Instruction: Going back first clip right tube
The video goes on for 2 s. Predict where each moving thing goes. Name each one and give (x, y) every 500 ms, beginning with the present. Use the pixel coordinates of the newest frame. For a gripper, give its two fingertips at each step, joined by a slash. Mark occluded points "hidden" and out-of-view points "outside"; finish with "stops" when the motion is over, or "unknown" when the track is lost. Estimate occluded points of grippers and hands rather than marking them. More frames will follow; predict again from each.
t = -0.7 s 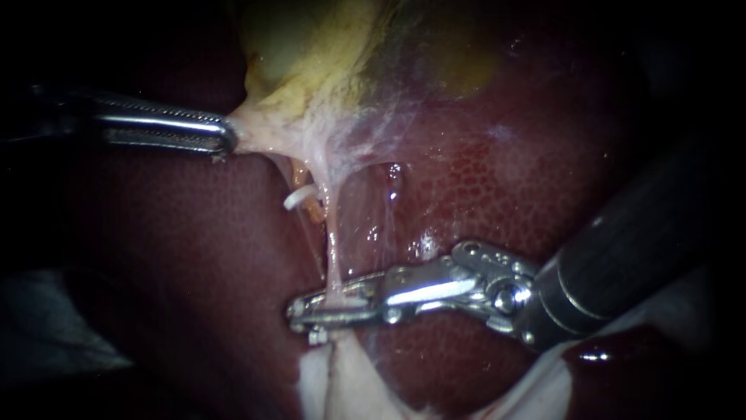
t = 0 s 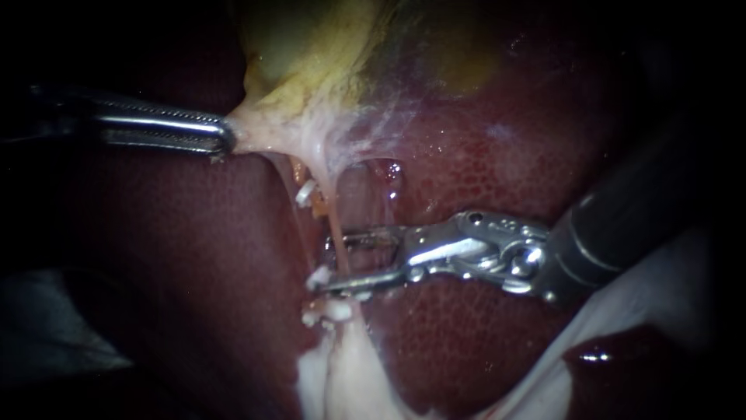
white surgical clip: (343, 281) (341, 284) (339, 286) (346, 289) (356, 294)
yellow-green gallbladder: (354, 69) (352, 68) (351, 68) (359, 70) (371, 72)
left gripper: (233, 132)/(231, 147) (228, 133)/(226, 148) (225, 133)/(222, 148) (238, 134)/(235, 149) (259, 139)/(256, 153)
right gripper: (326, 243)/(316, 289) (369, 226)/(361, 286) (416, 208)/(409, 277) (447, 199)/(442, 269) (449, 201)/(443, 271)

